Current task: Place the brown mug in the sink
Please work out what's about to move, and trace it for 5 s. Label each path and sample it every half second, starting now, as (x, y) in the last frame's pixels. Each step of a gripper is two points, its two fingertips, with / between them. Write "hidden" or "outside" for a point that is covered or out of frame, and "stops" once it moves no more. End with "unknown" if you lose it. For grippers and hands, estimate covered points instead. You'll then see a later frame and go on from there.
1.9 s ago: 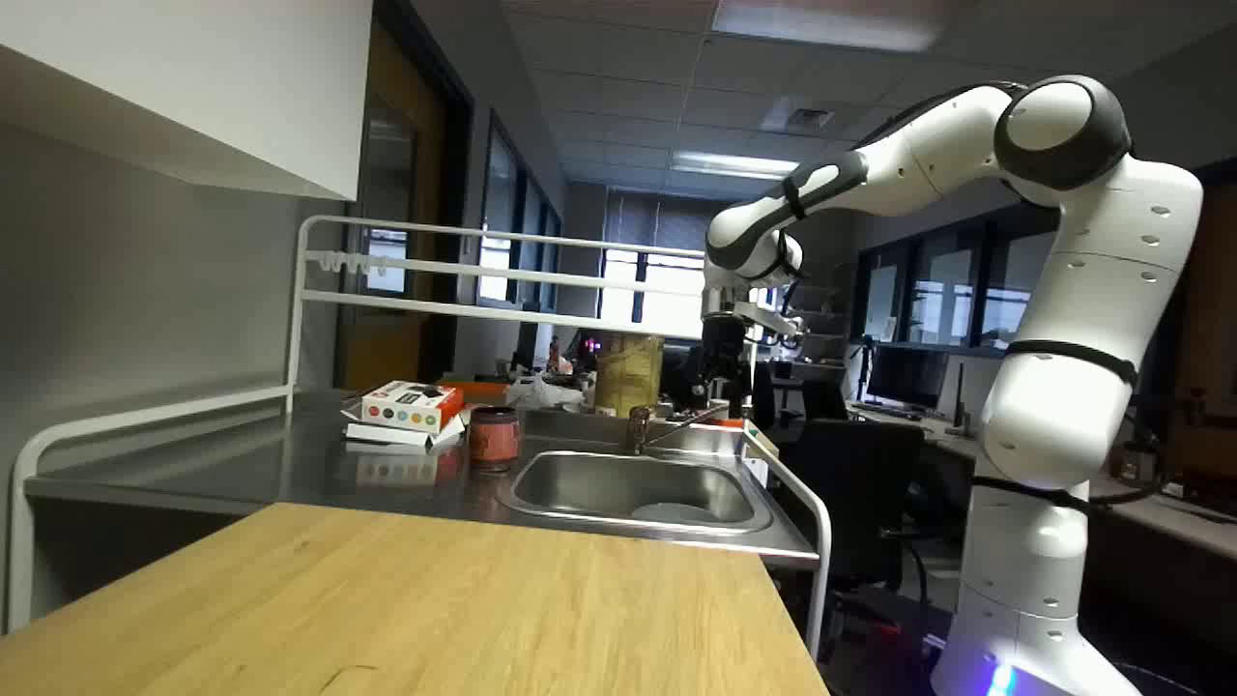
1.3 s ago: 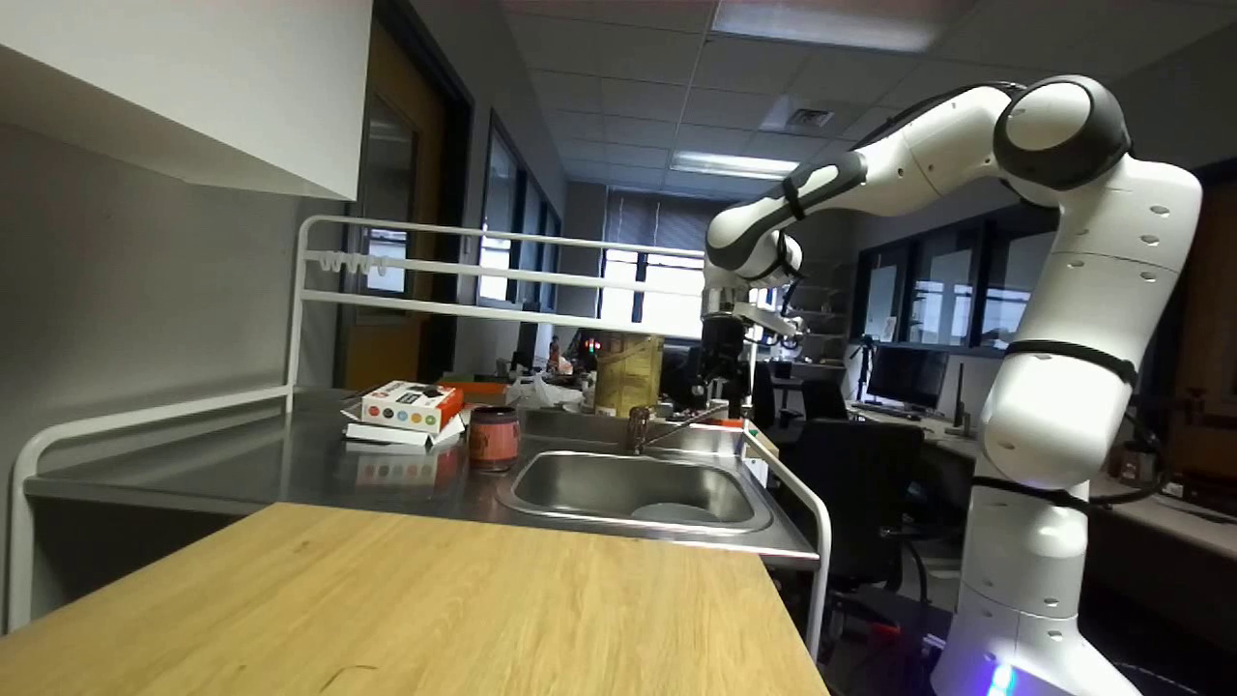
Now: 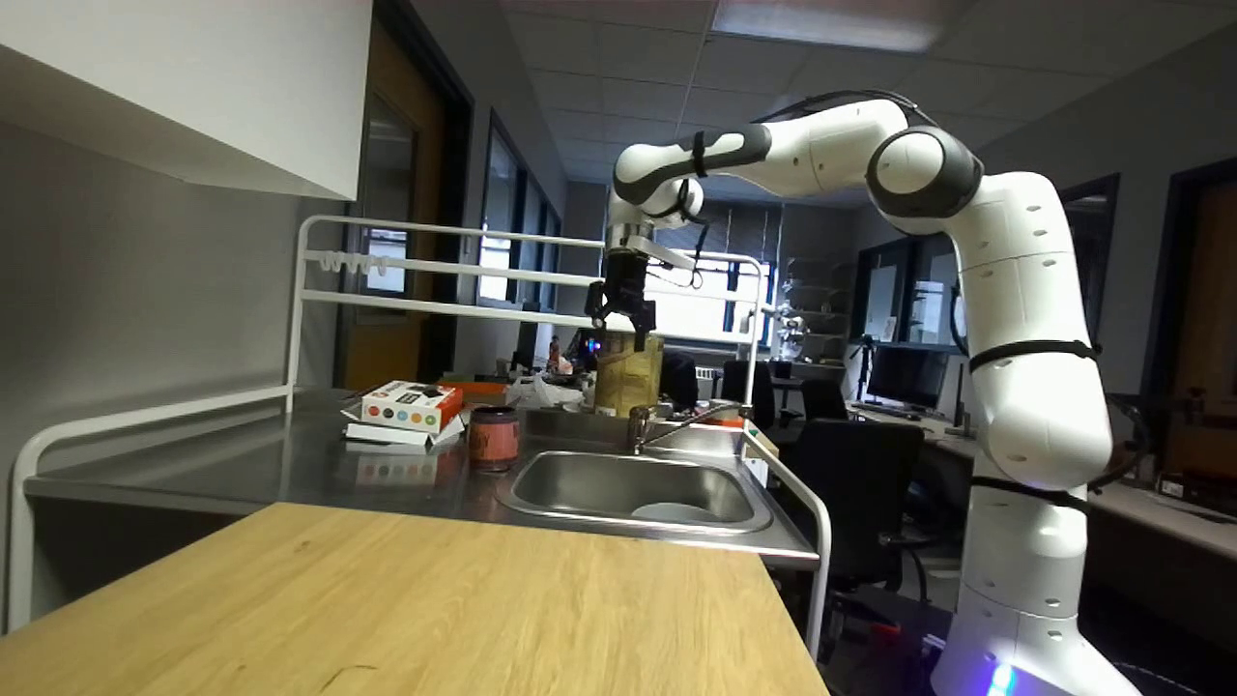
gripper: (638, 350)/(602, 342) (607, 347)/(571, 338) (596, 361)/(559, 354) (587, 362)/(544, 353) (573, 373)/(528, 363) (559, 384)/(513, 375) (561, 397)/(516, 391) (566, 412)/(521, 411) (570, 419)/(526, 420) (568, 405)/(523, 404) (564, 401)/(520, 399)

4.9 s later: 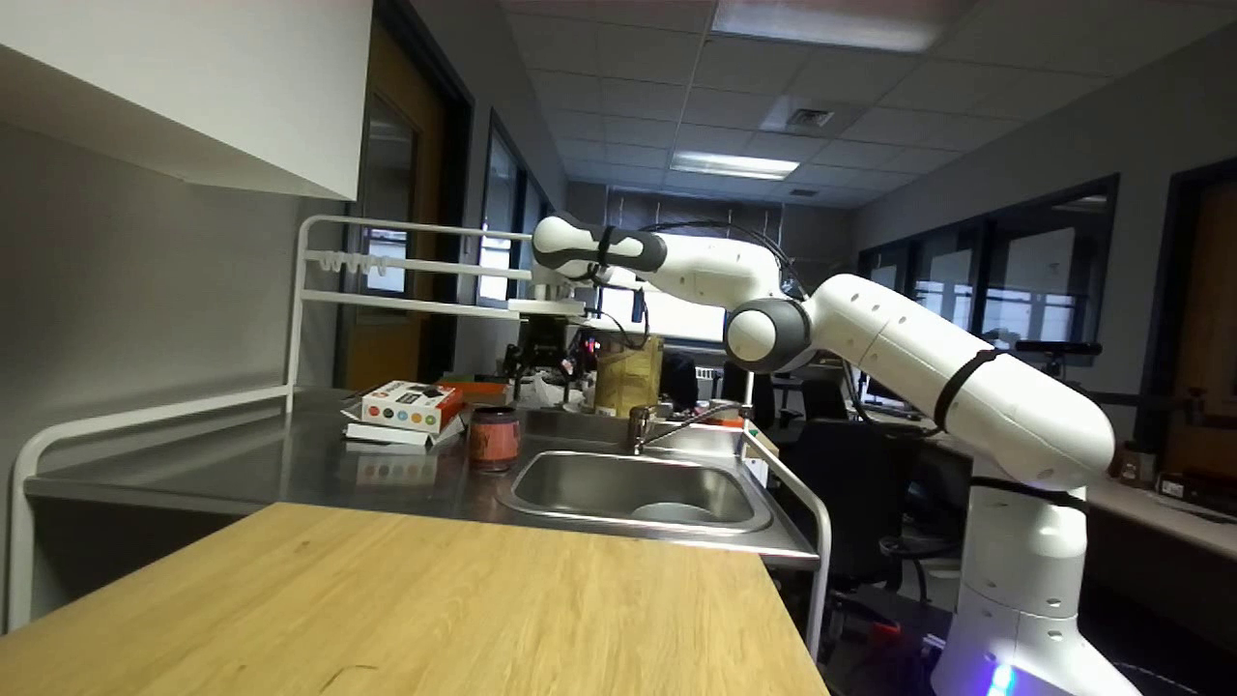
brown mug: (493, 439) (493, 439) (493, 439) (493, 439) (493, 439) (494, 439) (496, 439) (499, 440) (506, 426) (515, 405) (534, 398)
gripper: (565, 400)/(520, 398) (564, 405)/(520, 405) (552, 406)/(507, 403) (543, 407)/(498, 402) (553, 419)/(507, 418) (550, 432)/(515, 432) (534, 436)/(525, 436) (532, 434)/(526, 434) (536, 422)/(531, 421) (544, 398)/(540, 398) (559, 397)/(555, 397)

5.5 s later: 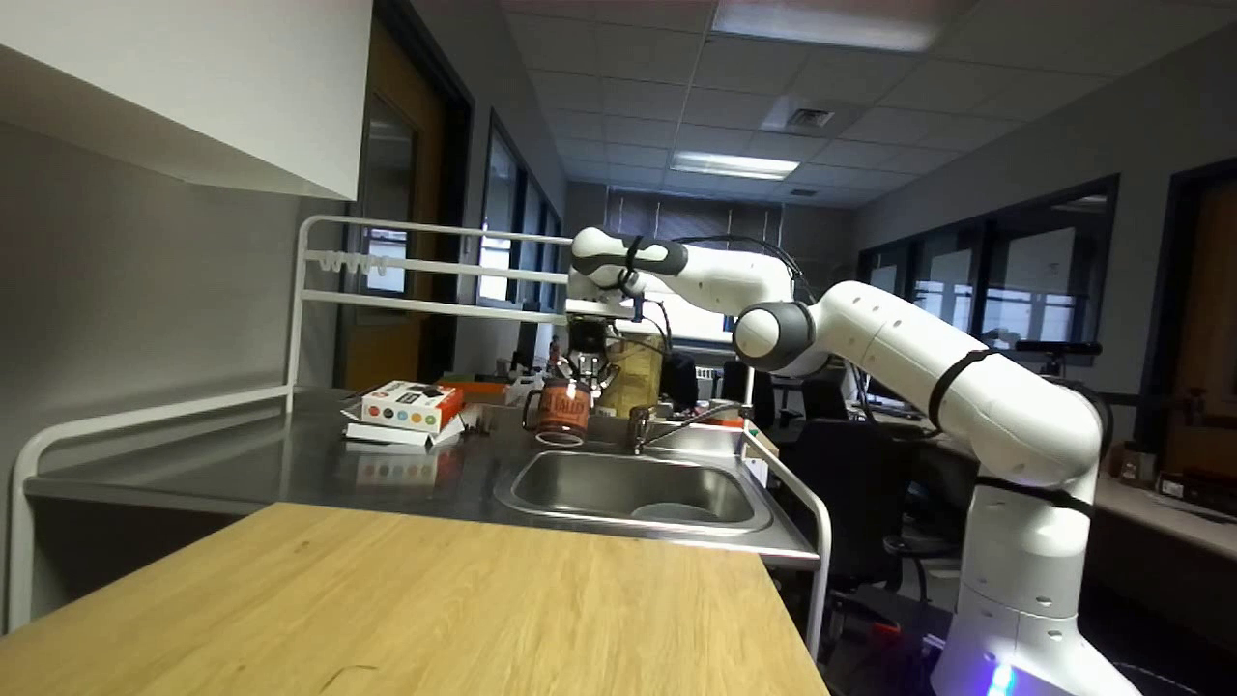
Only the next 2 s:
brown mug: (562, 412) (578, 441) (589, 459) (593, 469) (576, 468)
gripper: (590, 409)/(585, 409) (609, 432)/(604, 432) (615, 453)/(611, 455) (614, 458)/(610, 459) (598, 459)/(594, 460)

